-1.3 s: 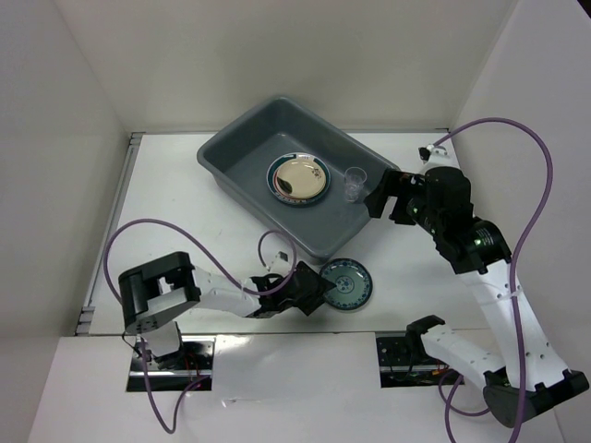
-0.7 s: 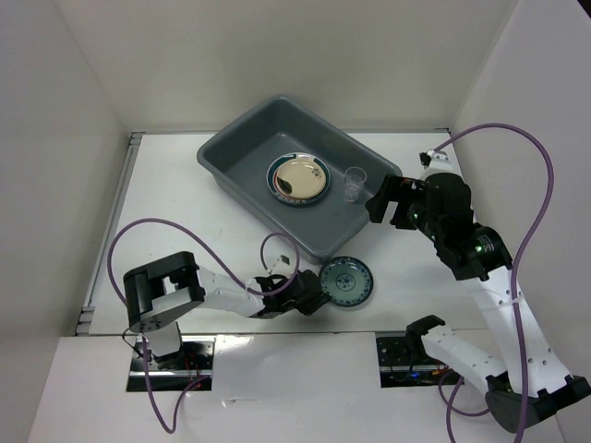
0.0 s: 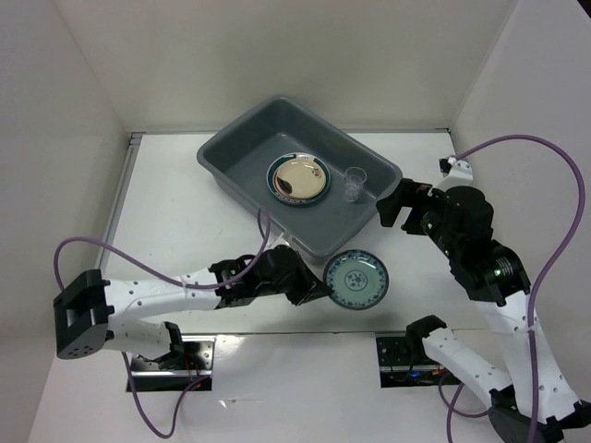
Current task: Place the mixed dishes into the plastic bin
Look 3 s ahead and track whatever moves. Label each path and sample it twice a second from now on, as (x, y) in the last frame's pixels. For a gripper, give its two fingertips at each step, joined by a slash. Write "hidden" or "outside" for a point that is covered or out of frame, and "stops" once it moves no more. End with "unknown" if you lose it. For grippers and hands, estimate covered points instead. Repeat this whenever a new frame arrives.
small blue patterned plate: (356, 280) (326, 207) (301, 150) (298, 167) (300, 176) stops
robot's left gripper: (331, 289)/(331, 289) (294, 178)/(294, 178) (286, 169)/(286, 169) (281, 178)/(282, 177) (274, 179)/(286, 165) (245, 138)/(266, 117) (180, 207)/(201, 189)
robot's right gripper: (378, 202)/(412, 206) (391, 187)/(426, 192) (402, 187)/(437, 194) (400, 190)/(435, 198) (401, 191)/(436, 198) (406, 194)/(441, 200) (445, 212)/(471, 229)

